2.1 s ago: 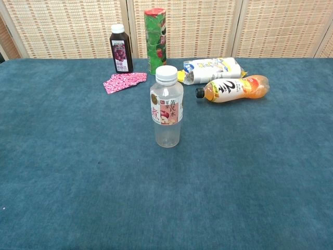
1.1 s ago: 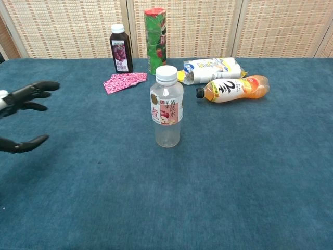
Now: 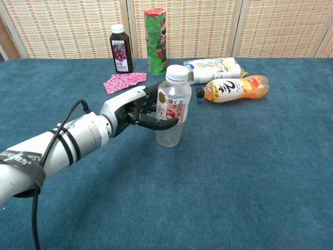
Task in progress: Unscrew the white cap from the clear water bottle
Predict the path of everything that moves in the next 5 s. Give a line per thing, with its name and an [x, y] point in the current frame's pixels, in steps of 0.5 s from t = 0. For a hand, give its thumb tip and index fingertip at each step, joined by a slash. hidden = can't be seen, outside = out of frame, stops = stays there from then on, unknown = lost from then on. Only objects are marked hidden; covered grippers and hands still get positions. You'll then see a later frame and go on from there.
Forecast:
clear plastic bottle: [172, 109] [173, 108] [180, 108] [186, 109] [188, 110] [190, 112] [193, 114] [196, 117] stops
white bottle cap: [177, 73] [174, 70] [184, 67] [194, 68] [196, 68] [197, 69] [200, 71] [202, 73] [206, 74] stops
left robot hand: [177, 120]/[174, 85] [182, 117]/[177, 91] [191, 117]/[184, 90] [198, 120]/[189, 91] [199, 121]/[191, 92] [201, 123]/[193, 93] [204, 125]/[195, 95] [207, 128]/[198, 97] [209, 129]/[200, 98] stops
right robot hand: outside outside [247, 55]/[219, 32] [225, 66]/[200, 46] [202, 78]/[182, 60] [204, 78]/[188, 62] [208, 79]/[191, 64] [211, 81]/[191, 67] [217, 80]/[199, 67] [220, 66]/[197, 54] [224, 62]/[190, 46]

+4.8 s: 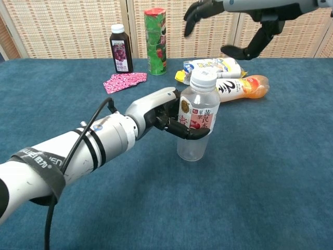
white bottle cap: [204, 77] [209, 77] [217, 79] [213, 79] [211, 80] [211, 81] [221, 82] [217, 78] [216, 82] [214, 81] [217, 85]
left robot hand: [209, 130]/[199, 98] [208, 130]/[199, 98] [208, 131]/[200, 99] [211, 132]/[202, 99] [210, 131]/[200, 99] [209, 131]/[200, 99] [210, 133]/[203, 100] [212, 131]/[203, 99] [212, 133]/[204, 101] [210, 132]/[201, 99] [211, 136]/[204, 103]
right robot hand: [223, 49]/[186, 35] [226, 80]/[196, 62] [226, 88]/[206, 71] [222, 89]/[200, 72] [215, 73]/[212, 76] [238, 82]/[181, 33] [234, 91]/[205, 69] [226, 89]/[204, 72] [221, 78]/[213, 68] [250, 94]/[188, 45] [246, 94]/[215, 73]

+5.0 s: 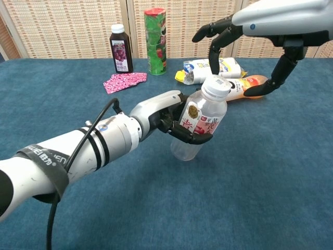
clear plastic bottle: [201, 121] [202, 120] [202, 119] [199, 115] [193, 112] [196, 113] [196, 112] [197, 113] [196, 112] [183, 103] [172, 110]
white bottle cap: [217, 85] [220, 83] [223, 82] [219, 78] [211, 74] [215, 76] [215, 74] [217, 75] [216, 74] [243, 67] [266, 106]
left robot hand: [211, 136]/[204, 103] [213, 134]/[205, 101] [214, 134]/[206, 100] [210, 130]/[203, 98] [204, 125]/[196, 94] [208, 127]/[200, 96] [207, 126]/[199, 95] [209, 127]/[200, 96] [207, 127]/[199, 95] [195, 114]/[185, 85] [184, 120]/[176, 95]
right robot hand: [246, 94]/[215, 73] [238, 93]/[211, 75] [233, 95]/[208, 79] [234, 99]/[213, 85] [243, 88]/[204, 60] [231, 86]/[193, 57] [227, 87]/[199, 67] [227, 87]/[205, 70] [226, 86]/[204, 69] [252, 78]/[231, 60] [275, 115]/[255, 101]

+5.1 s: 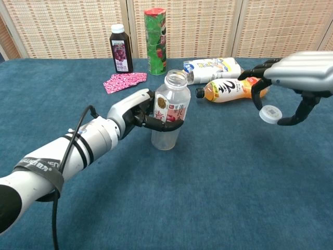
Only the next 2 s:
clear plastic bottle: [170, 111] [169, 112] [166, 112] [165, 113] [163, 113]
white bottle cap: [271, 114] [263, 138] [271, 153] stops
left robot hand: [182, 122]/[174, 96] [183, 120]/[173, 95] [181, 118]/[172, 89] [161, 113]/[156, 72] [137, 107]/[143, 58]
right robot hand: [279, 122]/[260, 109] [273, 133]/[252, 119] [271, 132]/[233, 100] [296, 115]/[254, 68] [324, 103]/[281, 48]

